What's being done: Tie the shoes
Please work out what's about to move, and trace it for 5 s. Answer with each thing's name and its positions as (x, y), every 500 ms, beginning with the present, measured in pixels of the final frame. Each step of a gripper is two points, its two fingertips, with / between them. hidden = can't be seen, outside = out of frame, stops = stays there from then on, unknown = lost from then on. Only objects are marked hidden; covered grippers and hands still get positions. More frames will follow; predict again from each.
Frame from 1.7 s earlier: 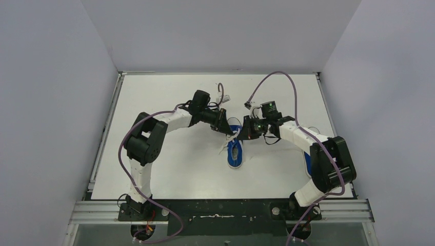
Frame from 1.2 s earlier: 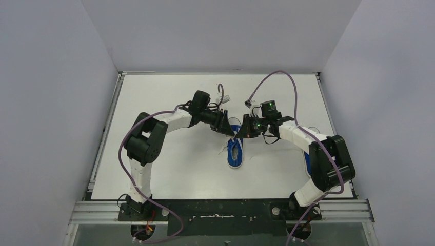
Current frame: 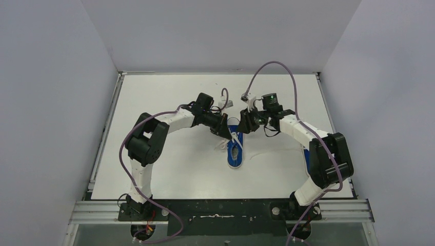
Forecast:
robot's right gripper: (236, 130)/(240, 127) (233, 133)/(236, 130) (232, 135)/(232, 134) (232, 135)/(232, 134) (227, 138)/(231, 137) (237, 125)/(240, 125) (232, 130)/(234, 129) (230, 132)/(232, 131) (229, 132)/(231, 132) (229, 133)/(230, 133) (232, 132)/(233, 131)

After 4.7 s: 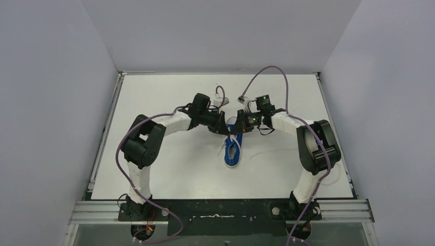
robot's left gripper: (229, 134)/(230, 134) (221, 135)/(226, 137) (222, 140)/(225, 141) (223, 140)/(223, 140) (226, 142)/(226, 142) (225, 144)/(226, 144) (225, 144)/(226, 144) (225, 148)/(226, 147) stops
robot's right gripper: (230, 133)/(231, 133) (232, 132)/(233, 131) (232, 132)/(233, 132) (236, 133)/(237, 133) (239, 134)/(241, 134) (236, 131)/(237, 132) (231, 132)/(233, 132) (232, 131)/(235, 131) (233, 130)/(238, 130) (234, 126)/(237, 126) (232, 130)/(234, 130)

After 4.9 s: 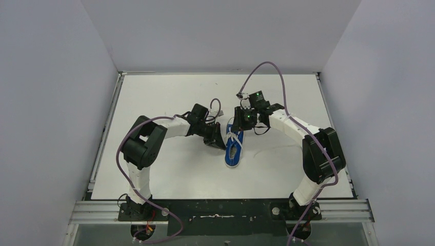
robot's left gripper: (225, 149)/(226, 149) (226, 148)/(226, 148) (226, 149)/(226, 149) (217, 141)/(223, 143) (227, 132)/(231, 135) (228, 135)/(231, 137) (231, 136)/(231, 136) (233, 131)/(234, 131) (233, 134)/(233, 134) (231, 138)/(233, 138) (231, 137)/(232, 137)
robot's right gripper: (231, 130)/(234, 130) (231, 133)/(234, 133) (231, 137)/(235, 136) (236, 132)/(243, 131) (237, 145)/(242, 145) (238, 142)/(240, 142) (238, 139)/(239, 139) (236, 136)/(237, 136) (235, 135)/(236, 135) (234, 136)/(235, 136) (238, 131)/(244, 129)

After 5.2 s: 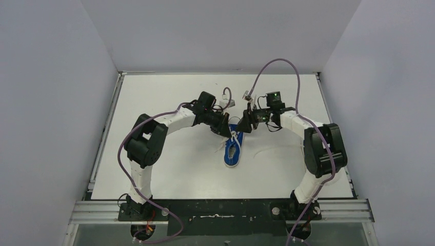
robot's left gripper: (231, 136)/(231, 137) (231, 136)/(232, 136) (231, 135)/(232, 135) (232, 130)/(232, 130) (231, 129)/(232, 129) (231, 129)/(232, 129) (232, 129)/(232, 130) (232, 129)/(232, 130) (231, 129)/(232, 129) (221, 124)/(227, 126) (220, 131)/(225, 130)
robot's right gripper: (235, 130)/(237, 124) (231, 140)/(232, 135) (229, 140)/(230, 138) (239, 126)/(245, 126) (235, 123)/(238, 124) (233, 130)/(234, 131) stops

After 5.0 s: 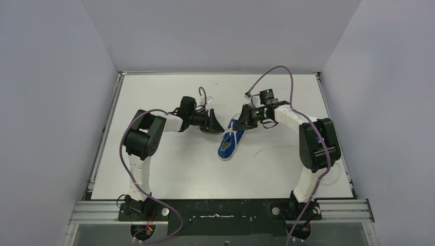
robot's left gripper: (220, 131)/(224, 130) (220, 127)/(220, 127) (222, 137)/(226, 137) (221, 143)/(222, 143) (219, 137)/(220, 137) (223, 141)/(223, 141) (224, 143)/(225, 143) (225, 144)/(226, 144) (226, 144)/(226, 145) (226, 147)/(226, 147) (219, 156)/(220, 156)

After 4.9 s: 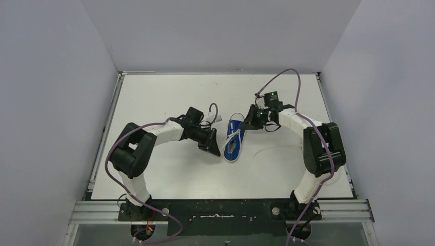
robot's left gripper: (220, 155)/(221, 155) (216, 161)/(217, 161) (216, 161)/(217, 161) (216, 161)/(217, 161) (217, 161)/(217, 161) (217, 160)/(217, 160) (216, 159)/(217, 159) (221, 157)/(221, 157) (218, 155)/(218, 156) (215, 160)/(216, 160) (214, 162)/(215, 162)
robot's right gripper: (240, 127)/(241, 128) (245, 125)/(246, 125) (233, 125)/(239, 126) (230, 131)/(236, 130) (227, 133)/(233, 132) (229, 135)/(233, 133) (228, 131)/(229, 131) (230, 119)/(230, 119) (232, 117)/(233, 118) (232, 118)/(233, 118) (233, 121)/(234, 121)

